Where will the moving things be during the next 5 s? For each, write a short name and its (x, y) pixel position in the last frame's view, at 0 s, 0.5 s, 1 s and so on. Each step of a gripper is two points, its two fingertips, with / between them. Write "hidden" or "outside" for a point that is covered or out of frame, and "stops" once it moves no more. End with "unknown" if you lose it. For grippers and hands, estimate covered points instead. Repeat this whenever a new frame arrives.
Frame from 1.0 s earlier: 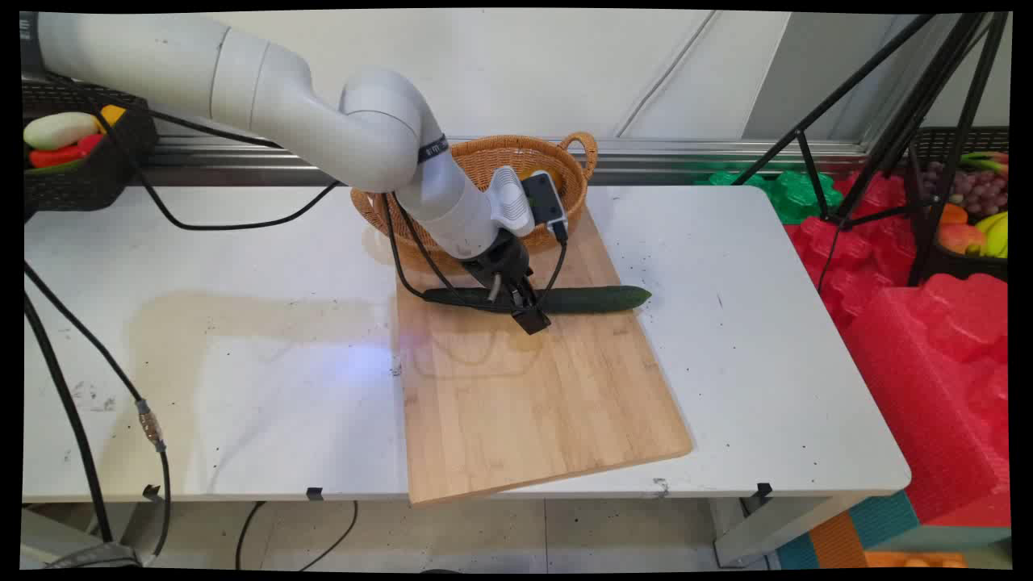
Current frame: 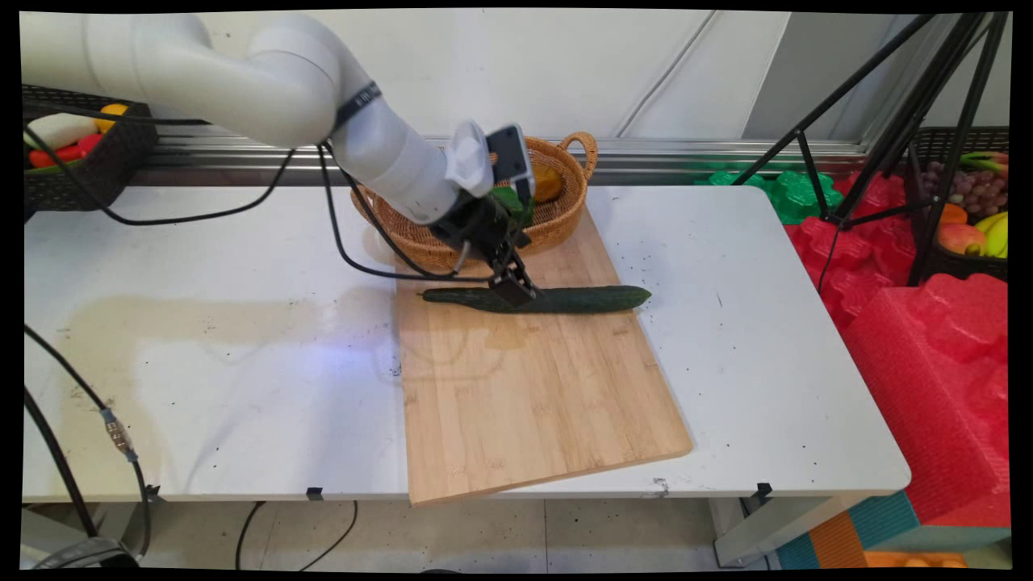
black robot gripper: (525, 300)/(526, 242) (509, 265)/(501, 208) (470, 245)/(460, 187) (448, 225)/(435, 168) (443, 195)/(424, 141) (464, 149)/(437, 99) (499, 113)/(476, 77) (525, 120)/(508, 91) (536, 153)/(523, 129) (541, 173)/(529, 150) (546, 190)/(534, 169)

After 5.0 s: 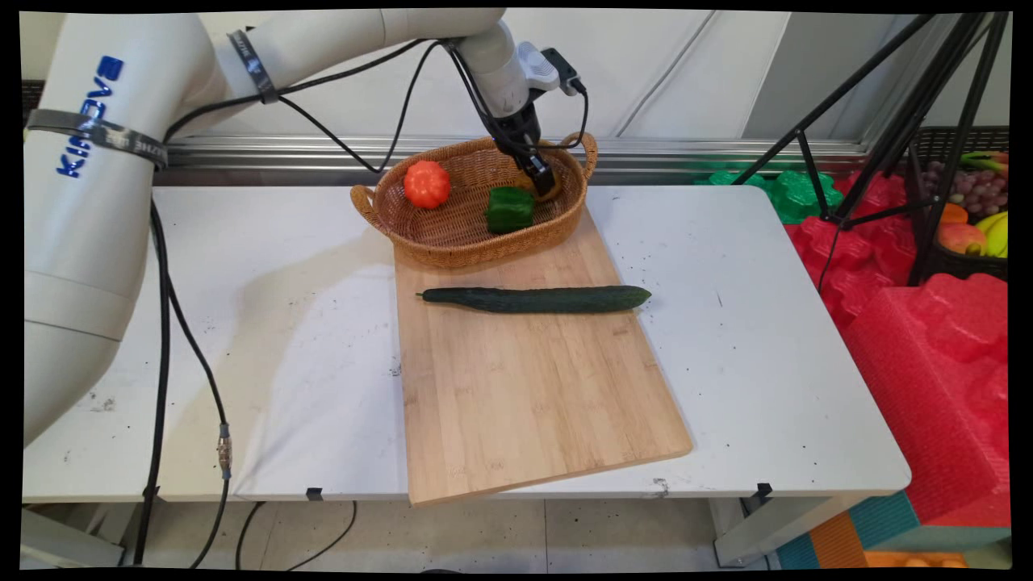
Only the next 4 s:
brown potato: (539, 182) (538, 172) (554, 134) (520, 152) (486, 169) (512, 233) (538, 297) (558, 337) (566, 352)
black robot gripper: (546, 190)/(534, 169) (547, 177)/(535, 157) (563, 139)/(550, 119) (528, 159)/(516, 136) (492, 179)/(483, 153) (511, 246)/(507, 217) (530, 314)/(531, 280) (541, 355)/(546, 320) (546, 370)/(550, 334)

